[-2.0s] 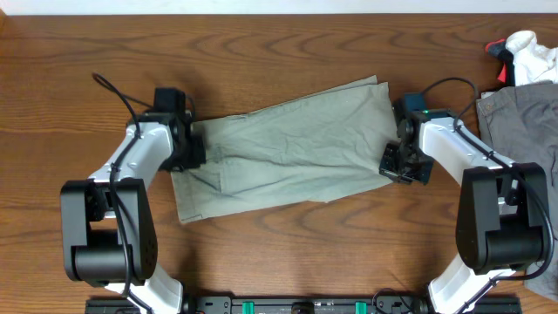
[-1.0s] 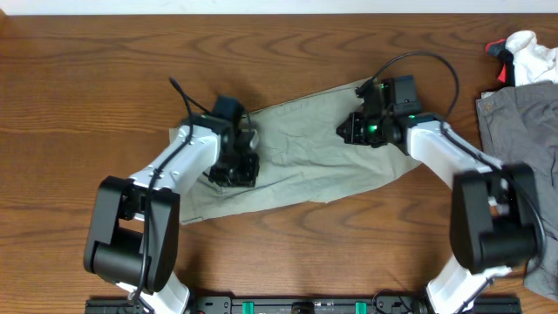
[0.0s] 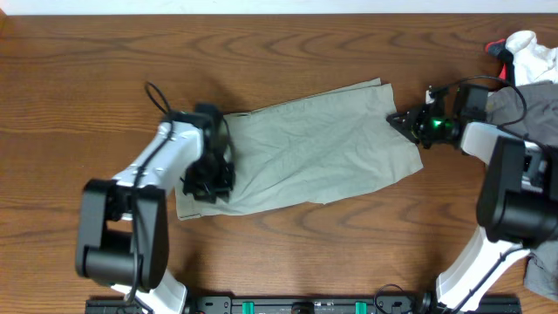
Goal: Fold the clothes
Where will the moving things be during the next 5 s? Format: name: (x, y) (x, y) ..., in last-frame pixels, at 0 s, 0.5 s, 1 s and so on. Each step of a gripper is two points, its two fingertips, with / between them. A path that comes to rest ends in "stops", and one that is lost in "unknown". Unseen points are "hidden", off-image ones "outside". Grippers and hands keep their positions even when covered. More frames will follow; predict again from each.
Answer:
khaki green shorts: (296, 149) (296, 149) (296, 149) (302, 149) (267, 146) (233, 140) (269, 141) (269, 140) (252, 140) (236, 140) (234, 141)
robot's left gripper: (216, 200)/(227, 199) (160, 184)/(188, 169) (171, 192)/(196, 177) (200, 176)/(201, 175) (178, 157)/(179, 157) (170, 127)/(171, 127) (245, 120)/(247, 120) (220, 127)/(221, 127) (124, 130)/(126, 129) (171, 103)/(172, 102) (250, 121)/(252, 121)
robot's right gripper: (389, 118)/(392, 122) (404, 114)/(417, 120) (404, 126)/(415, 131) (405, 126)/(414, 131) (405, 127)/(414, 132) (405, 127)/(414, 131) (404, 129)/(413, 134) (404, 132)/(413, 137) (404, 132)/(413, 137) (404, 133)/(412, 137) (402, 138)/(411, 143)

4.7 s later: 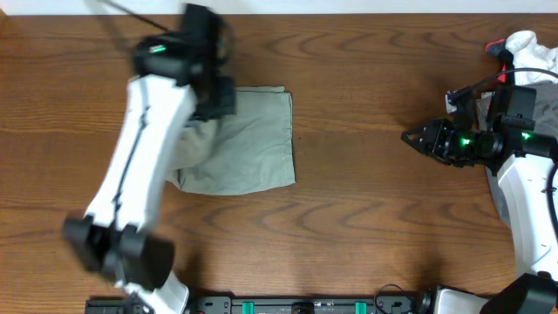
khaki green shorts: (229, 140) (236, 142) (244, 144) (245, 144) (246, 144) (255, 146) (272, 150) (291, 154) (290, 166) (297, 174) (304, 182)
robot's left gripper: (216, 109)/(217, 109) (263, 126)/(264, 126) (254, 130)/(272, 129) (194, 138)/(207, 137) (198, 190)/(203, 190) (198, 191)/(202, 191) (197, 197)/(198, 197) (230, 135)/(234, 134) (251, 187)/(255, 187) (227, 196)/(228, 196) (253, 130)/(258, 131)
robot's right gripper: (403, 136)/(412, 140) (402, 139)/(411, 143) (402, 142)/(412, 147) (358, 147)/(369, 147) (297, 143)/(313, 140) (293, 169)/(293, 169) (330, 177)/(333, 178) (336, 149)/(344, 149) (331, 186)/(334, 187) (372, 184)/(374, 185) (328, 173)/(332, 173)

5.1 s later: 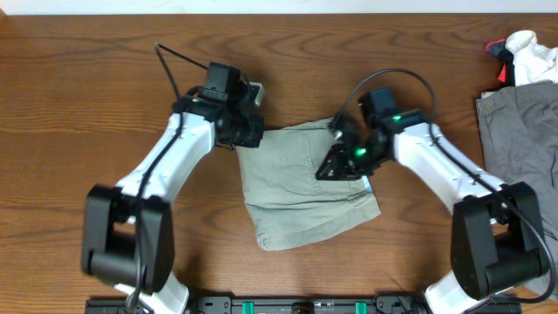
khaki green shorts: (305, 184) (307, 184) (317, 171) (326, 157) (326, 161) (330, 157) (337, 146) (337, 147) (337, 148) (277, 114) (212, 124)
robot's left gripper: (257, 134)/(262, 135) (255, 157)/(257, 157) (234, 173)/(235, 173) (239, 143)/(252, 143) (280, 164)/(285, 165) (262, 184)/(263, 185) (255, 150)/(287, 154) (280, 152)/(309, 148) (300, 156)/(301, 156) (249, 114)/(250, 114) (168, 133)/(169, 132)
robot's right gripper: (316, 177)/(321, 177) (325, 205)/(329, 205) (357, 163)/(362, 164) (357, 138)/(369, 139) (348, 201)/(356, 202) (368, 174)/(377, 176) (356, 171)/(371, 171) stops

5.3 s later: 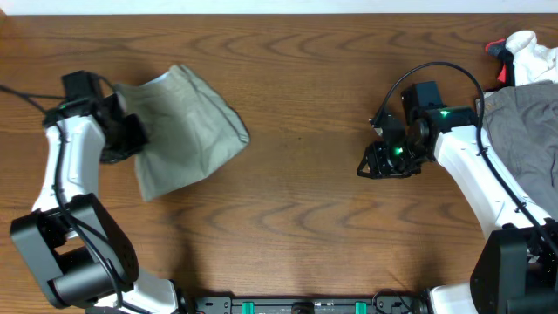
khaki green shorts: (178, 130) (159, 144) (155, 148) (154, 148) (146, 145) (137, 138) (135, 133) stops
robot's left gripper: (137, 147)/(138, 147) (115, 177)/(127, 167) (106, 168)/(106, 167) (173, 141)/(173, 141) (180, 138)/(181, 137) (165, 111)/(165, 111) (155, 101)/(167, 92) (148, 153)/(169, 151) (171, 175)/(209, 180) (191, 179)/(233, 186) (188, 181)/(231, 191)
robot's right gripper: (359, 172)/(373, 172) (361, 172)/(374, 172) (361, 172)/(375, 172) (360, 169)/(375, 170) (360, 168)/(375, 168) (360, 168)/(375, 168) (360, 171)/(376, 171) (365, 141)/(388, 137) (374, 140)/(417, 127) stops

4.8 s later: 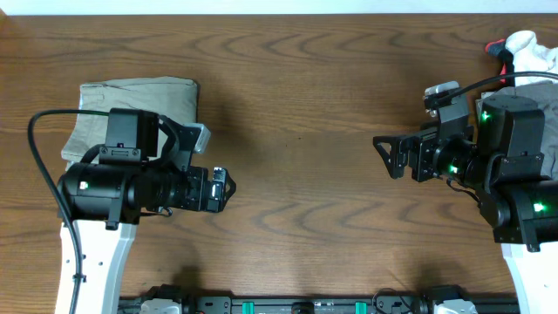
robot's left gripper: (192, 180)/(234, 188) (148, 197)/(202, 209) (120, 223)/(179, 231) (119, 223)/(178, 231) (117, 190)/(179, 203) (147, 174)/(202, 192) (177, 176)/(223, 195) (185, 176)/(228, 195) stops

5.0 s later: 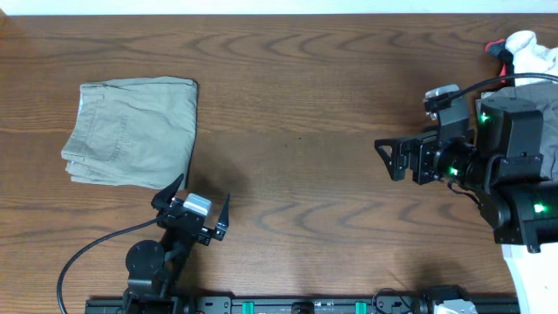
robot's right gripper: (378, 143)/(422, 131) (419, 132)/(481, 113) (410, 167)/(468, 149) (402, 178)/(457, 161) (387, 179)/(436, 164) (382, 184)/(427, 170) stops

